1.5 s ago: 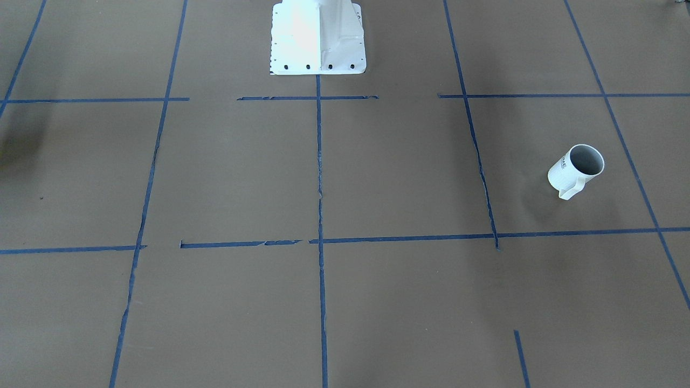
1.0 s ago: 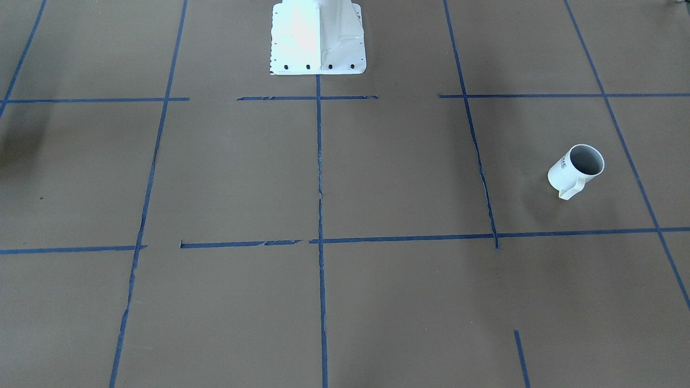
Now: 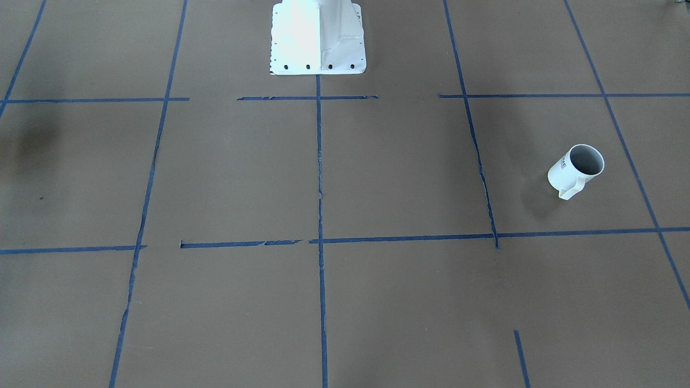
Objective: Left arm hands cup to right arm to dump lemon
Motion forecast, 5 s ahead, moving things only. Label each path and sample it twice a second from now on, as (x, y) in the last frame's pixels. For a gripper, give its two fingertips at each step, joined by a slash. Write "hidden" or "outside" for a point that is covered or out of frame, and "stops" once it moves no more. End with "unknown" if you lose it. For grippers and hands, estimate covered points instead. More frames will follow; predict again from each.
white mug: (575, 171) (575, 171) (575, 171) (574, 172) (573, 173) (571, 173) (532, 183) (482, 191) (414, 187) (379, 171) (343, 154)
robot's left gripper: outside outside/(657, 151) (639, 169)/(602, 166) (624, 172)/(591, 169) (604, 174)/(599, 173) (599, 169)/(598, 169) (584, 176)/(583, 176) (494, 184)/(493, 184) (443, 179)/(442, 180) (405, 167)/(403, 167) (364, 145)/(363, 145)
robot's right gripper: outside outside outside outside outside outside outside (133, 176)/(95, 216) (258, 155)/(227, 191) (326, 125)/(297, 154) (331, 122)/(303, 150)

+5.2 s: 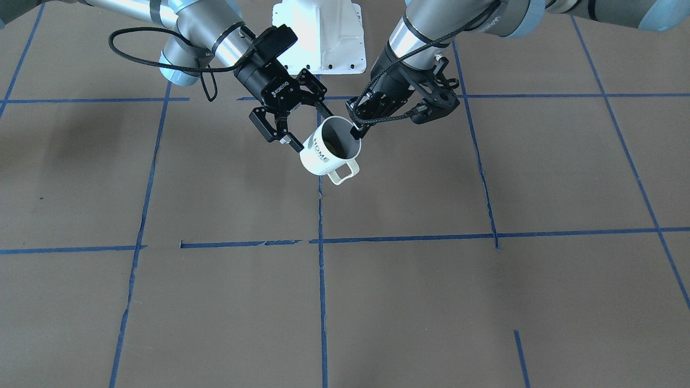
white mug: (330, 148) (321, 140) (319, 136) (317, 132) (311, 129) (239, 145) (168, 160) (103, 159) (43, 143) (1, 133) hidden
robot's left gripper: (355, 138)/(354, 138) (345, 131)/(344, 131) (342, 124)/(341, 124) (342, 112)/(338, 113) (385, 109)/(355, 112) (467, 140)/(426, 138) (530, 151)/(488, 148) (534, 150)/(492, 151) (530, 150)/(488, 152) (528, 151)/(486, 152) (524, 153)/(483, 153)
robot's right gripper: (332, 121)/(304, 149) (331, 123)/(302, 150) (330, 125)/(301, 152) (332, 125)/(305, 150) (330, 129)/(303, 152) (311, 145)/(278, 168) (219, 179)/(176, 197) (117, 154)/(73, 168) (31, 132)/outside outside outside

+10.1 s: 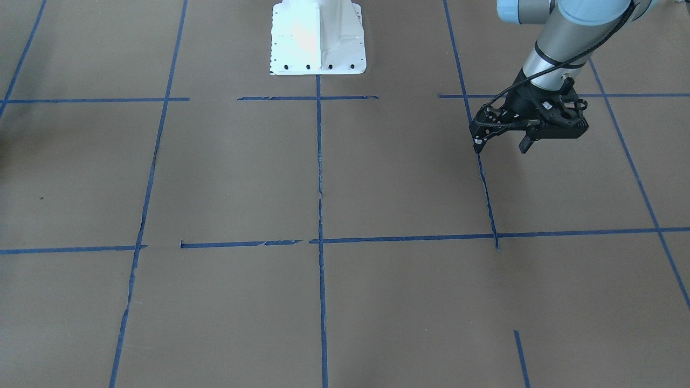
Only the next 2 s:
white mug: hidden hidden hidden (145, 174) (261, 189)
robot's left gripper: (518, 152)/(477, 153) (513, 150)/(471, 148) (491, 146)/(448, 140) (463, 136)/(419, 129) (454, 126)/(409, 126)
robot's right gripper: outside outside (44, 152)/outside (197, 169)/(155, 195) (287, 194)/(246, 211)

